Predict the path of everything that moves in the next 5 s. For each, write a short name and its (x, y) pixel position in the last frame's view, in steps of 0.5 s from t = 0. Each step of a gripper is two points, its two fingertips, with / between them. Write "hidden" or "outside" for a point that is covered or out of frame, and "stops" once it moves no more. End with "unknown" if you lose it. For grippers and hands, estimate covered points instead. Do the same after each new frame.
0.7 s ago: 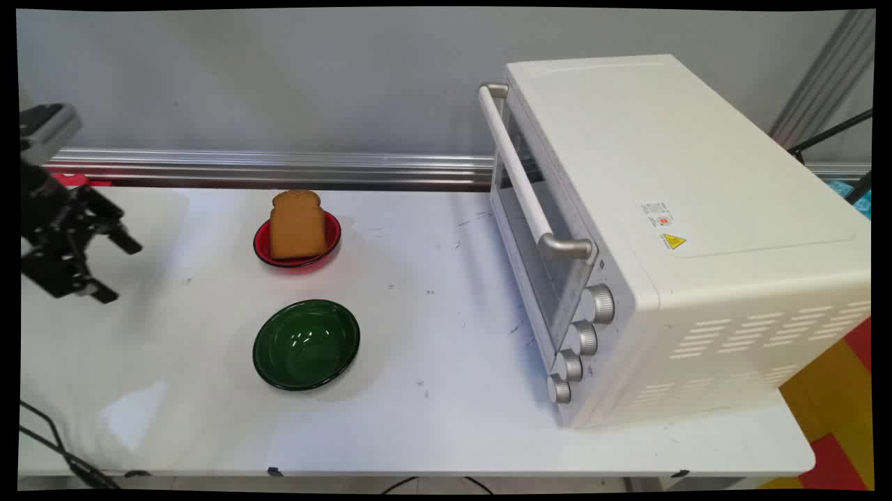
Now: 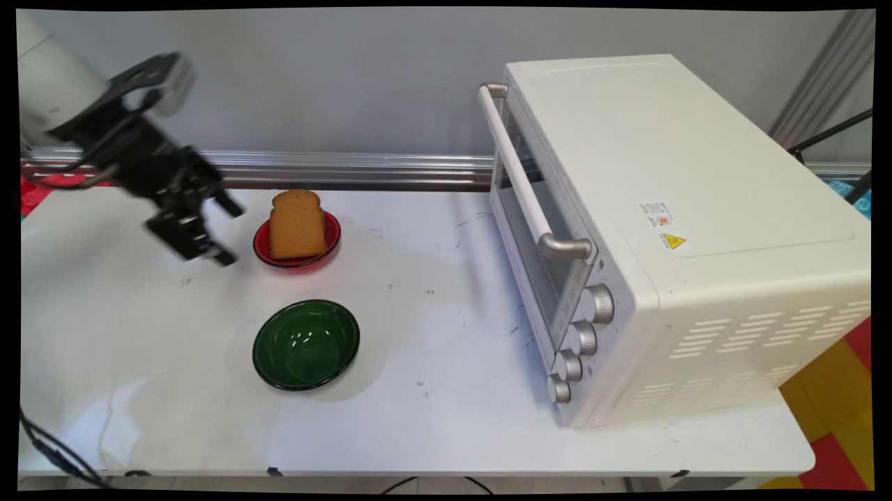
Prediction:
white toaster oven door: (534, 217) (534, 217) (534, 217) (534, 217) (534, 217) (534, 217) (534, 217) (534, 217) (534, 217) (527, 218) (508, 224)
black robot gripper: (230, 260)/(238, 212) (332, 210)/(330, 164) (433, 160)/(421, 117) (472, 147)/(459, 108) (505, 136)/(494, 103) (508, 133)/(508, 125) (513, 143)/(516, 136) (521, 146)/(524, 139) (523, 153)/(527, 146) (517, 165)/(522, 158) (487, 182)/(492, 175)

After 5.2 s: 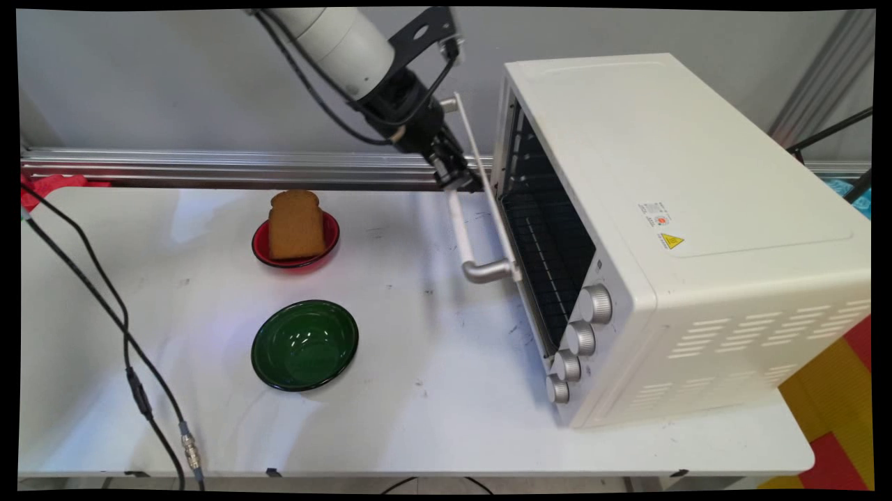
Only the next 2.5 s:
white toaster oven door: (499, 227) (483, 233) (471, 241) (459, 249) (452, 257) (448, 263)
black robot gripper: (471, 189)/(477, 182) (445, 200)/(449, 193) (420, 210)/(424, 203) (395, 221)/(399, 212) (382, 234)/(386, 225) (377, 243)/(381, 235)

